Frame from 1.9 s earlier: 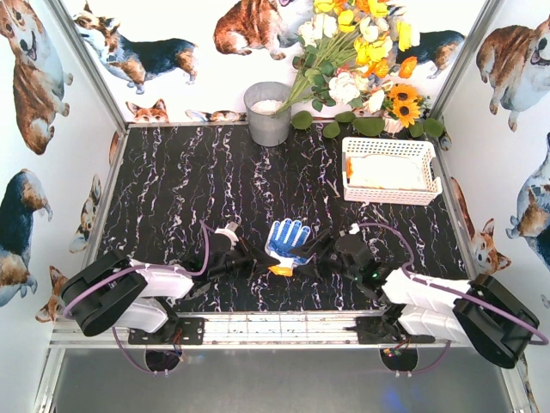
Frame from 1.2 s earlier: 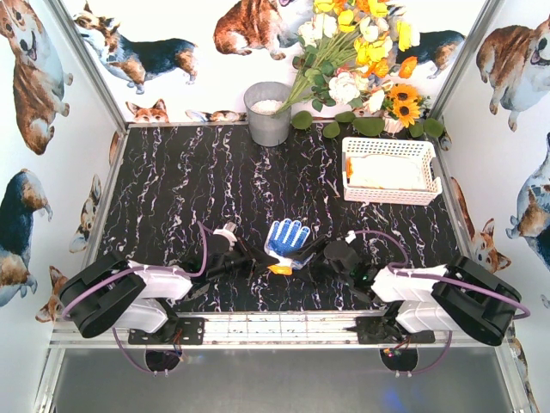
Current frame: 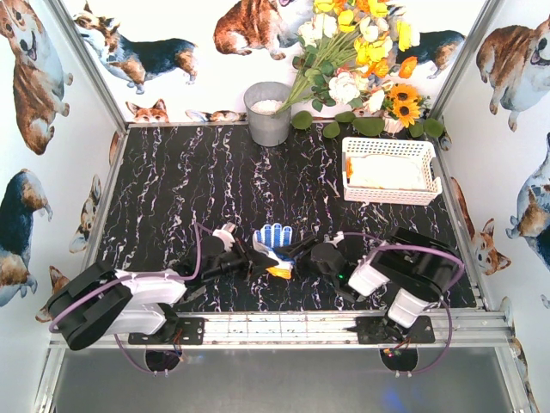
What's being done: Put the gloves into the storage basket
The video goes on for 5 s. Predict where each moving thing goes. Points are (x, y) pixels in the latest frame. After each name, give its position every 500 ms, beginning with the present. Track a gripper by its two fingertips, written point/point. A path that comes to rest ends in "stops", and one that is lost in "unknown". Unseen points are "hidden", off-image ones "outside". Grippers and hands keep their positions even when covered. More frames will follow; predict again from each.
blue and white glove with orange cuff: (274, 248) (273, 253) (287, 254) (308, 235) (332, 205) (355, 176) (374, 168) (377, 166) stops
robot's left gripper: (278, 263)/(278, 263) (274, 267)/(274, 267) (258, 276)/(268, 259) (214, 242)/(230, 225) (174, 216)/(197, 204) (158, 215)/(185, 205) (147, 216)/(176, 206) stops
robot's right gripper: (277, 250)/(280, 260) (279, 254)/(279, 254) (288, 248)/(289, 249) (299, 224)/(299, 224) (324, 173)/(325, 174) (360, 160)/(361, 160) (386, 155)/(386, 156) (399, 146)/(399, 146) (396, 149)/(396, 149) (394, 156)/(394, 157) (393, 165)/(393, 174)

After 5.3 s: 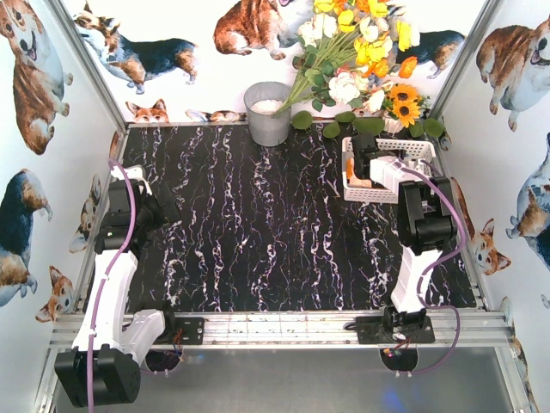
robot's right gripper: (390, 161)/(390, 179) (377, 154)/(378, 169) (374, 157)/(374, 160) (373, 157)/(373, 159) (370, 155)/(371, 171) (374, 153)/(379, 171) (363, 153)/(373, 157) (368, 161)/(373, 162) (366, 169)/(371, 170) (373, 165)/(376, 166) (376, 178)/(378, 178)

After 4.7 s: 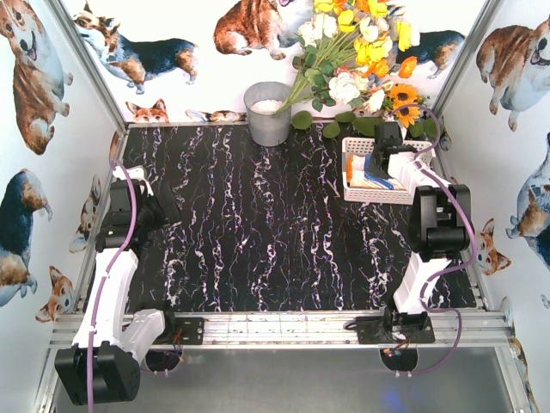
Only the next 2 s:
robot's left gripper: (150, 219)/(178, 209) (149, 218)/(177, 209) (133, 203)/(161, 189) (135, 236)/(161, 222) (153, 212)/(180, 206)
robot's right gripper: (375, 174)/(378, 174) (374, 177)/(380, 178) (380, 172)/(410, 180) (385, 218)/(415, 227) (372, 215)/(400, 219)

